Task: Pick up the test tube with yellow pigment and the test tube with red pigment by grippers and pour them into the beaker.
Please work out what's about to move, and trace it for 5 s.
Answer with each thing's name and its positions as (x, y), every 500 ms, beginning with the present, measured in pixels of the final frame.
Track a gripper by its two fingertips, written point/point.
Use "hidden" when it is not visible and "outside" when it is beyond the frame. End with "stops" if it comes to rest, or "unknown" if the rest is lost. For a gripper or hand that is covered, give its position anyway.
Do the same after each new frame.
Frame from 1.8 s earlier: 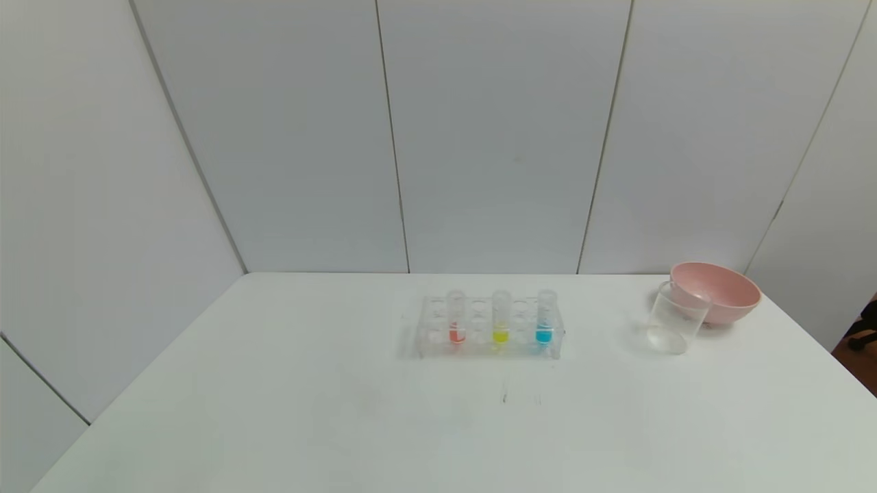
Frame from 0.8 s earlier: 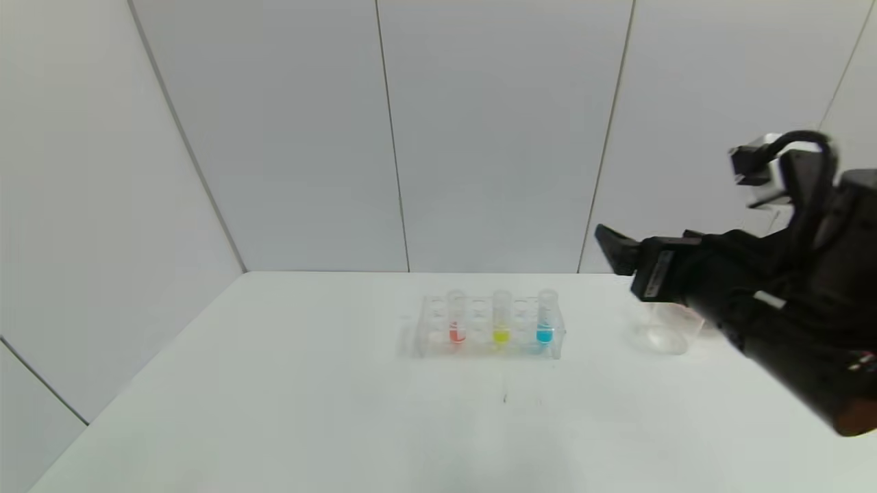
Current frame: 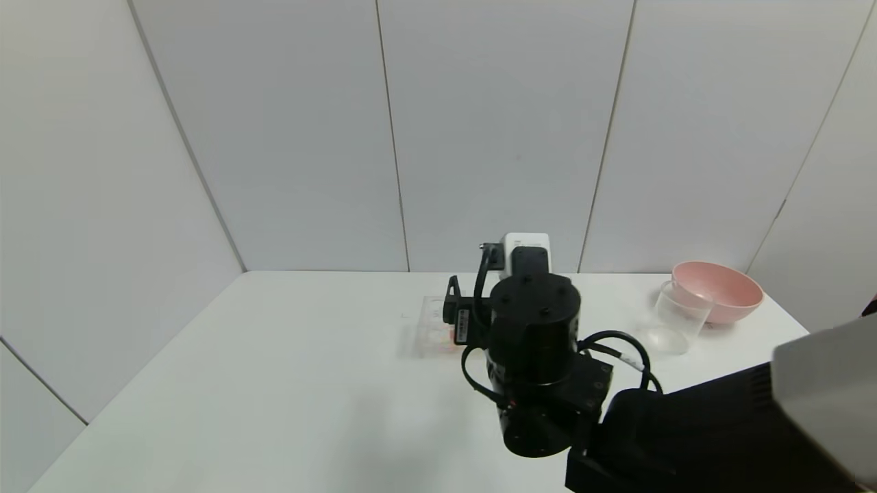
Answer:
test tube with red pigment: (456, 320) hidden hidden hidden hidden hidden hidden hidden (705, 220) (740, 238) (775, 256)
robot's right gripper: (457, 282)/(529, 284) (428, 309)/(492, 309) (428, 308)/(487, 308) (439, 304)/(476, 304) (450, 302)/(465, 302) (450, 281)/(466, 281) (466, 229)/(484, 231) (584, 192)/(603, 194) (725, 205)/(744, 206) (787, 231)/(806, 226) (764, 254)/(781, 242)

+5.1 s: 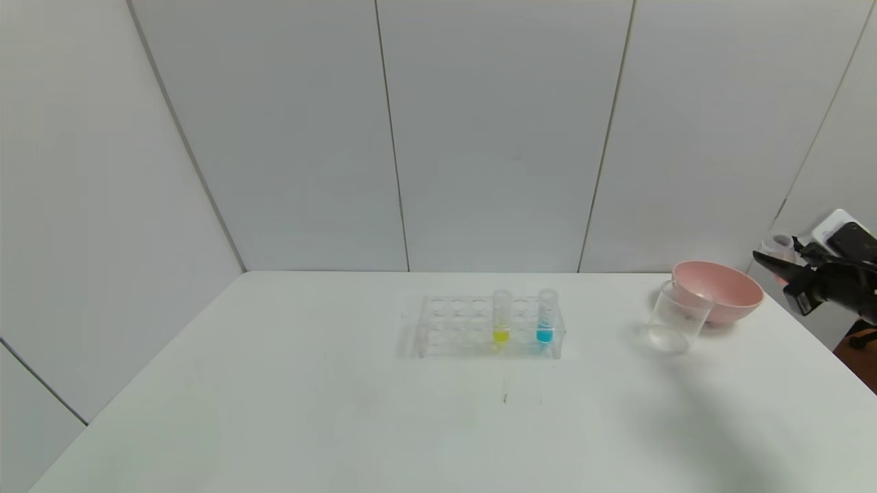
test tube with red pigment: (780, 259) (763, 263) (745, 268) (731, 264) (729, 263) (730, 265) (730, 267) (730, 268) (728, 264) stops
robot's right gripper: (762, 256)/(778, 243) (742, 267)/(753, 252) (731, 273)/(739, 258) (725, 265)/(730, 249) (723, 266)/(729, 251) (726, 268)/(731, 253) (726, 273)/(730, 258) (726, 272)/(730, 257) (725, 269)/(729, 255) (723, 261)/(726, 247) (722, 262)/(725, 247)

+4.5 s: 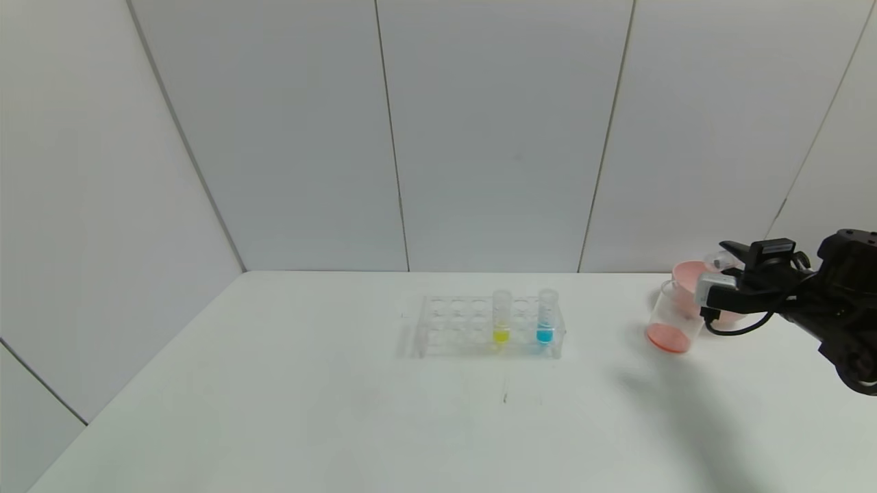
test tube with red pigment: (726, 260) (725, 259) (726, 258) (725, 237) (725, 217) (731, 237) (735, 258) (726, 272) (717, 286) (713, 293) (713, 293)
robot's right gripper: (723, 262)/(726, 247) (722, 262)/(725, 247) (723, 259)/(726, 244) (729, 246)/(734, 231) (721, 203)/(739, 195) (721, 235)/(739, 235) (728, 248)/(745, 249) (718, 244)/(760, 248) (735, 171)/(796, 178) (713, 152)/(786, 172) (588, 234)/(666, 246)

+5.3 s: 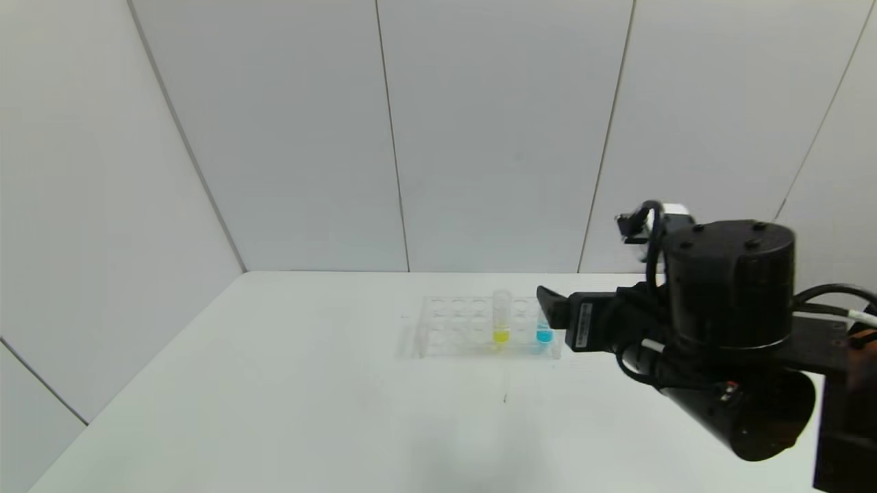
test tube with yellow pigment: (502, 320) (502, 320) (502, 320) hidden hidden hidden (509, 287) (561, 244) (670, 212) (765, 223) (780, 231)
robot's right gripper: (545, 291)/(620, 292) (494, 332)/(561, 327) (475, 339)/(537, 335) (470, 324)/(526, 322) (489, 315)/(507, 315) (490, 305)/(505, 304) (492, 277)/(509, 277) (548, 227)/(565, 228) (661, 206)/(679, 206) (759, 223)/(778, 219) (775, 236)/(792, 226)

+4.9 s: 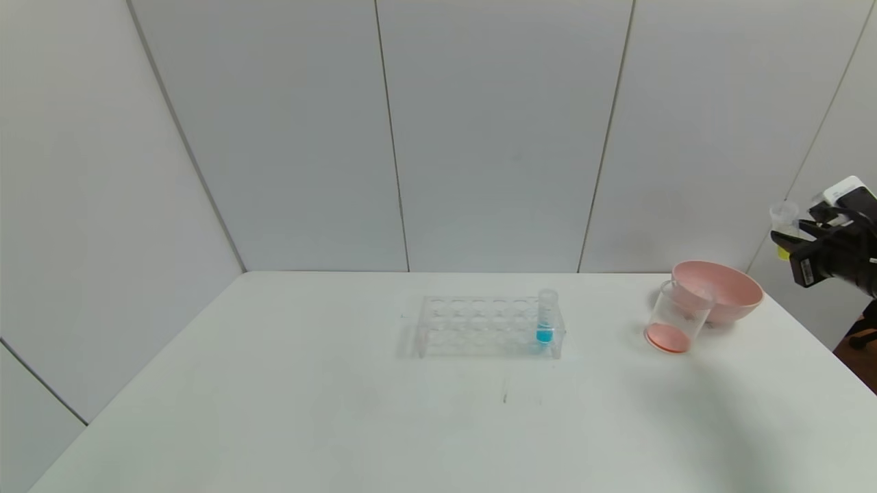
test tube with yellow pigment: (785, 231) (768, 230) (752, 242) (749, 252) (745, 249) (742, 244) (744, 242) (747, 240) (743, 231) (738, 224) (737, 243)
robot's right gripper: (779, 236)/(797, 227) (760, 234)/(774, 221) (748, 248)/(760, 234) (746, 258)/(754, 244) (737, 255)/(745, 241) (737, 250)/(743, 235) (739, 247)/(746, 233) (744, 244)/(749, 230) (745, 244)/(751, 229) (738, 219)/(751, 206) (747, 223)/(766, 222)

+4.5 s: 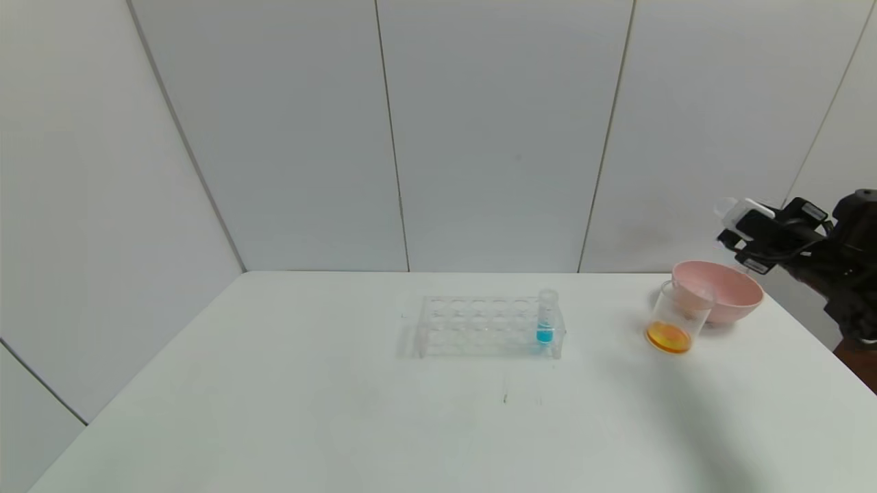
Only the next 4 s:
test tube with yellow pigment: (739, 223) (737, 242) (735, 261) (731, 279) (707, 290) stops
robot's right gripper: (738, 222)/(751, 209) (746, 221)/(765, 219) (743, 254)/(760, 256) (721, 270)/(754, 274) (722, 251)/(773, 257) (801, 168)/(875, 177) outside outside outside

